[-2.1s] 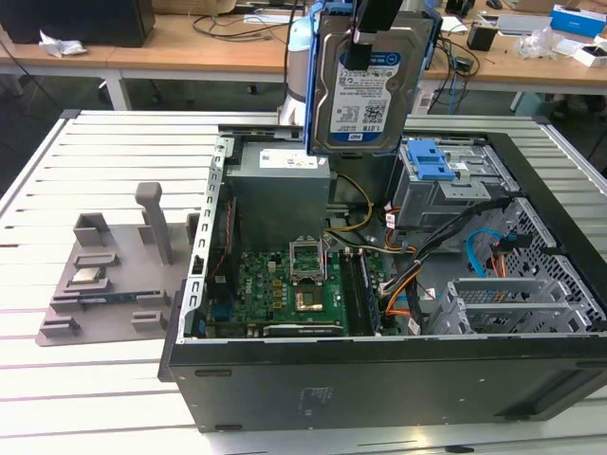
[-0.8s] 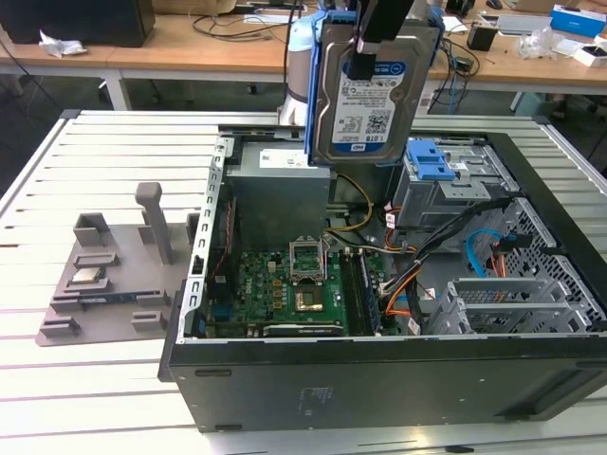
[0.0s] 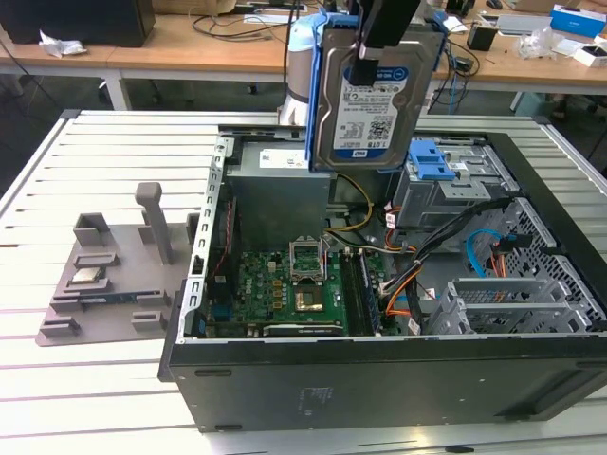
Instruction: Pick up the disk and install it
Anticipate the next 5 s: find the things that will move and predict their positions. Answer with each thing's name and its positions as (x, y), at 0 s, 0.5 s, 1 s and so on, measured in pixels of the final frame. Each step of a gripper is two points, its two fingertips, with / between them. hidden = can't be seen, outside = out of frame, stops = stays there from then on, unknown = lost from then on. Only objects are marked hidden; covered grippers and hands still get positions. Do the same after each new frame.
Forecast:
hard disk in blue caddy: (373, 93) (375, 97) (376, 100) (378, 104) (379, 109) (382, 118) (385, 126) (388, 135) (391, 143) (397, 158) (403, 172)
gripper: (360, 72)/(366, 87) (361, 76)/(367, 91) (363, 81)/(369, 96) (364, 84)/(370, 99) (365, 88)/(372, 104) (366, 91)/(373, 108) (368, 97)/(376, 114) (370, 101)/(377, 118) (376, 119)/(384, 138) (384, 140)/(393, 162) (391, 163)/(401, 188)

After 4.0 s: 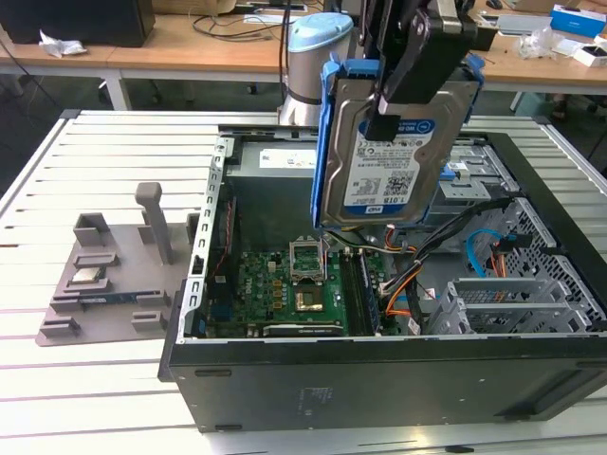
hard disk in blue caddy: (391, 143) (397, 158) (403, 172) (410, 187) (422, 195) (442, 196) (463, 196) (482, 199) (501, 203) (519, 207) (537, 211)
gripper: (376, 119)/(384, 138) (384, 140)/(393, 162) (391, 163)/(401, 188) (393, 168)/(401, 193) (400, 170)/(408, 195) (423, 170)/(433, 195) (448, 170)/(458, 195) (469, 171)/(482, 195) (497, 173)/(511, 197) (522, 177)/(537, 201) (534, 182)/(550, 206)

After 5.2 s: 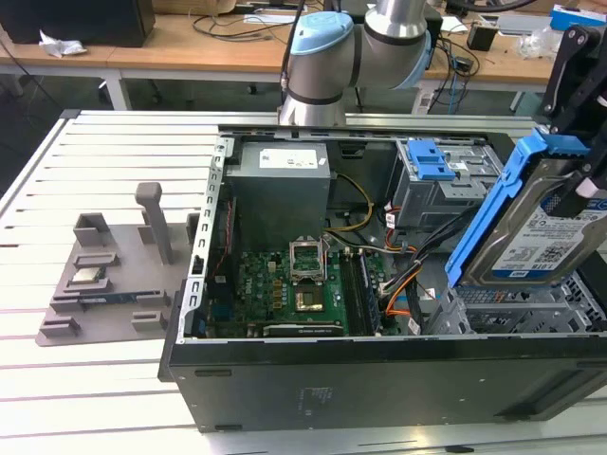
hard disk in blue caddy: (544, 212) (549, 216) (554, 219) (559, 223) (559, 223) (559, 223) (559, 223) (561, 225) (564, 227) (561, 231) (557, 235)
gripper: (538, 184)/(554, 208) (547, 185)/(564, 209) (550, 194)/(567, 217) (552, 194)/(569, 218) (552, 194)/(569, 218) (552, 194)/(569, 218) (552, 194)/(569, 218) (554, 196)/(571, 219) (556, 199)/(572, 223) (550, 205)/(566, 229) (548, 208)/(563, 231)

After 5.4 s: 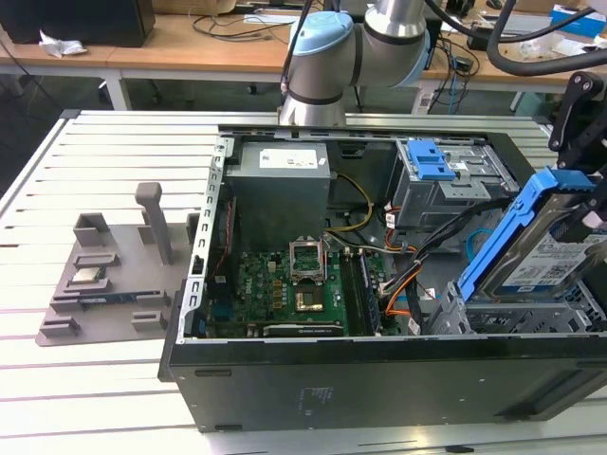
hard disk in blue caddy: (555, 237) (551, 242) (546, 249) (541, 257) (538, 261) (534, 265) (531, 269) (528, 273) (526, 275) (523, 279) (516, 287)
gripper: (546, 210)/(561, 233) (542, 215)/(557, 238) (535, 225)/(550, 248) (529, 233)/(543, 257) (523, 242)/(537, 265) (521, 245)/(534, 268) (520, 247)/(532, 270) (517, 251)/(530, 273) (516, 253)/(528, 275) stops

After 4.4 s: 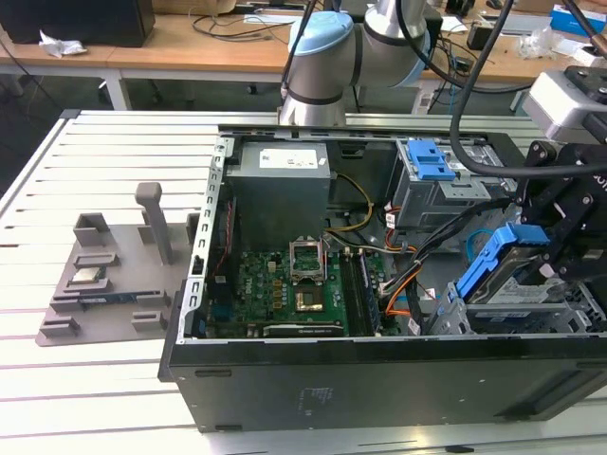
hard disk in blue caddy: (525, 277) (517, 285) (510, 294) (503, 303) (496, 311) stops
gripper: (515, 254)/(527, 277) (514, 253)/(528, 278) (514, 251)/(529, 280) (520, 266)/(521, 266) (520, 266)/(521, 266) (520, 266)/(520, 266) (520, 266)/(520, 267) (521, 266)/(521, 267) (530, 265)/(530, 265) (543, 260)/(544, 260) (549, 250)/(550, 251)

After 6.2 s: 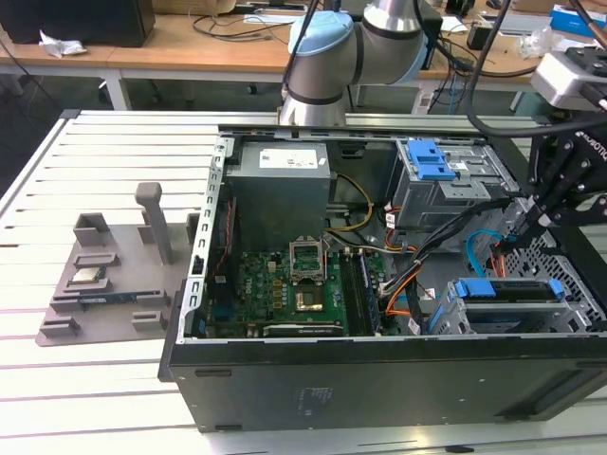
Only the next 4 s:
gripper: (527, 231)/(527, 231) (527, 231)/(527, 231) (522, 224)/(531, 239) (519, 228)/(531, 246) (517, 233)/(528, 251) (519, 237)/(525, 248) (521, 241)/(524, 246) (530, 260)/(534, 265) (530, 269)/(533, 274)

